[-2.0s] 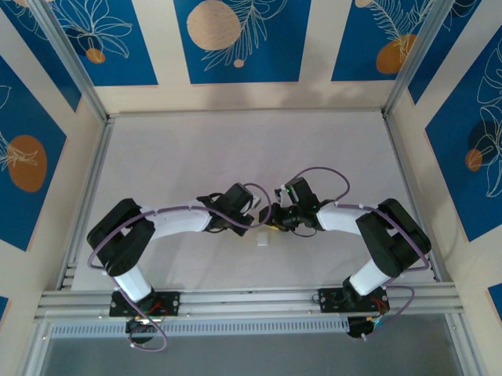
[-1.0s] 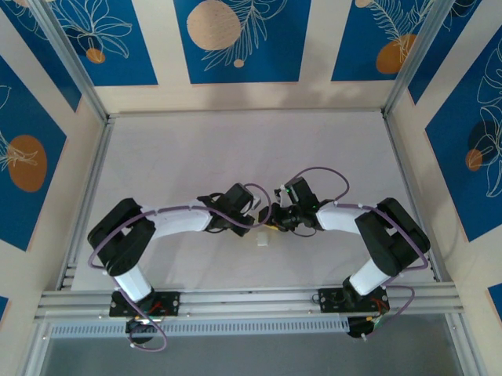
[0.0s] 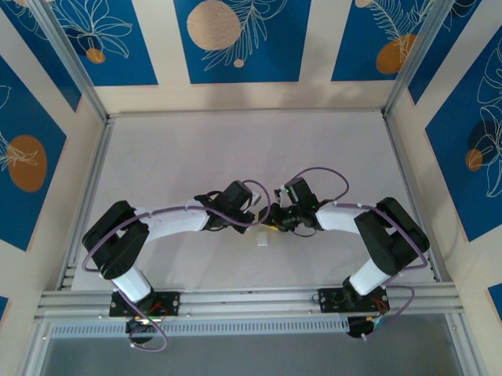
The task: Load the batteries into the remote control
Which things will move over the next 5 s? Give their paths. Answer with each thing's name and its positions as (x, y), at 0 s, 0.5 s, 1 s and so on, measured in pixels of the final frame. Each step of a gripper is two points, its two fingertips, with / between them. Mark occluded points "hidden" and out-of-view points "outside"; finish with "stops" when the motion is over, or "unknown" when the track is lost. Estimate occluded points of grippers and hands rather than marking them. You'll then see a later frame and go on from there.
robot's right gripper: (258, 221)/(265, 224) (257, 221)/(265, 224) (257, 221)/(264, 224) (257, 221)/(264, 224) (257, 222)/(264, 225) (256, 222)/(263, 225) (256, 222)/(263, 225) (256, 222)/(263, 225) (256, 222)/(263, 225) (256, 222)/(263, 225) (259, 213)/(261, 214)

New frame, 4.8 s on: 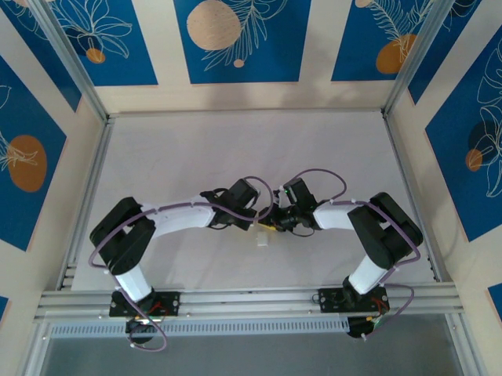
robot's left gripper: (247, 217)/(247, 217) (246, 218)/(246, 218) (246, 218)/(247, 218) (246, 221)/(247, 221) (242, 218)/(248, 220) (234, 224)/(243, 225) (239, 226)/(243, 226) (239, 226)/(243, 226) (239, 226)/(243, 226) (238, 225)/(242, 224) (238, 227)/(238, 227)
robot's right gripper: (258, 221)/(264, 223) (258, 205)/(258, 205) (255, 213)/(255, 213) (255, 213)/(255, 213) (255, 213)/(255, 213) (254, 207)/(256, 208) (251, 208)/(252, 208) (249, 210)/(249, 210) (248, 210)/(249, 210) (254, 211)/(255, 212) (253, 212)/(255, 213)

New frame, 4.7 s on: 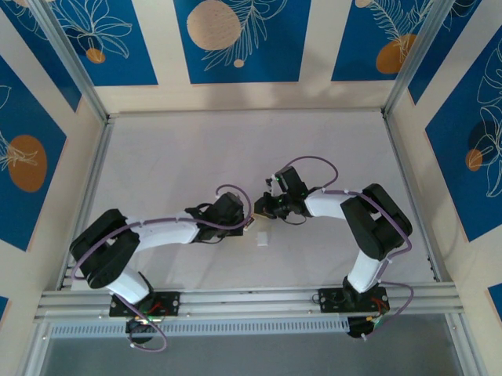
robot's left gripper: (239, 225)/(239, 225) (238, 228)/(238, 228) (238, 228)/(238, 228) (238, 228)/(238, 228) (237, 227)/(237, 227) (229, 227)/(243, 224) (233, 227)/(248, 219) (236, 226)/(251, 218) stops

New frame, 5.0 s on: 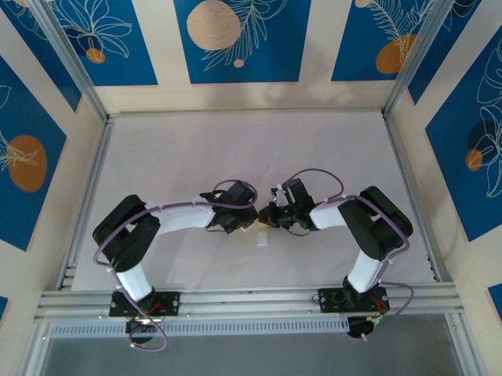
robot's left gripper: (237, 224)/(252, 216) (237, 223)/(250, 216) (237, 223)/(252, 215) (237, 224)/(251, 216) (238, 224)/(250, 217) (237, 224)/(250, 218) (236, 224)/(252, 216) (234, 218)/(246, 213) (234, 224)/(242, 221) stops

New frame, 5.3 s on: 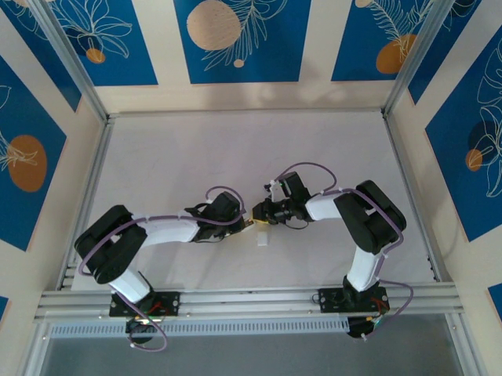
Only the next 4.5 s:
white battery cover: (263, 239) (263, 239) (263, 239) (263, 239) (263, 239) (262, 240) (262, 243) (259, 251) hidden hidden
robot's left gripper: (234, 226)/(240, 224) (234, 226)/(241, 223) (234, 226)/(241, 223) (229, 223)/(241, 219) (213, 212)/(237, 205) (205, 219)/(228, 213) (204, 219)/(227, 212) (203, 222)/(226, 215) stops
robot's right gripper: (250, 217)/(254, 219) (251, 218)/(254, 219) (249, 218)/(254, 219) (255, 209)/(262, 210) (260, 237)/(272, 236) (252, 231)/(267, 226) (251, 237)/(265, 232) (251, 249)/(266, 243) (251, 254)/(266, 244) (252, 256)/(264, 246)

